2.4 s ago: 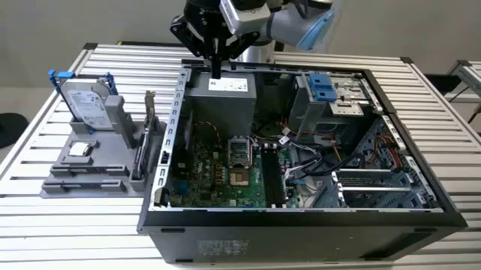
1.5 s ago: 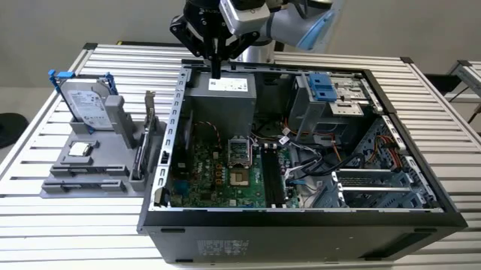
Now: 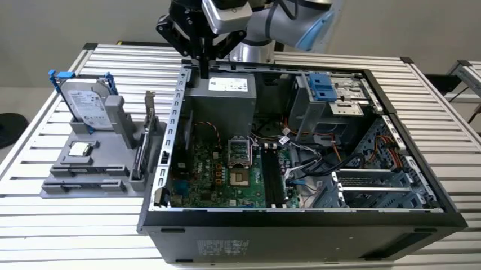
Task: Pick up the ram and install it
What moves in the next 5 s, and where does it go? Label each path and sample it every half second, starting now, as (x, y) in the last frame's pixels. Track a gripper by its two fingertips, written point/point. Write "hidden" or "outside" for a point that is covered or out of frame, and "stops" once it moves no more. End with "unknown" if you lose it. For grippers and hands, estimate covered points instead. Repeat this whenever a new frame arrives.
gripper: (207, 75)/(207, 75) (201, 74)/(201, 74) (195, 74)/(195, 74) (189, 74)/(189, 74) (183, 74)/(183, 74) (176, 74)/(176, 74) (169, 74)/(169, 74) (163, 73)/(163, 73) (158, 73)/(158, 73) (152, 73)/(152, 73) (147, 73)/(147, 73)

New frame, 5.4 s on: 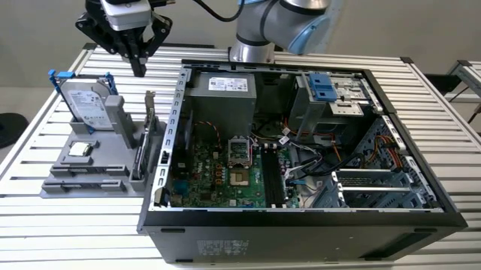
gripper: (142, 73)/(142, 73) (137, 72)/(137, 72) (131, 72)/(131, 72) (125, 72)/(125, 72) (119, 72)/(119, 72) (113, 72)/(113, 72) (107, 72)/(107, 72) (101, 71)/(101, 71) (94, 71)/(94, 71) (88, 71)/(88, 71) (81, 71)/(81, 71)

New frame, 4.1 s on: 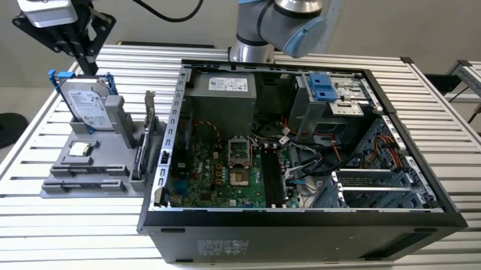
gripper: (93, 71)/(93, 71) (86, 71)/(86, 71) (80, 71)/(80, 71) (75, 71)/(75, 71) (70, 70)/(70, 70) (67, 70)/(67, 70) (68, 72)/(68, 72) (68, 72)/(68, 72) (69, 74)/(69, 74) stops

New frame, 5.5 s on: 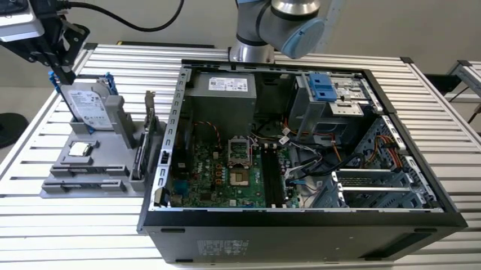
gripper: (70, 79)/(70, 79) (70, 81)/(70, 81) (70, 82)/(70, 82) (69, 84)/(69, 84) (67, 87)/(67, 87) (65, 90)/(65, 90) (62, 94)/(62, 94) (59, 99)/(59, 99) (56, 103)/(56, 103) stops

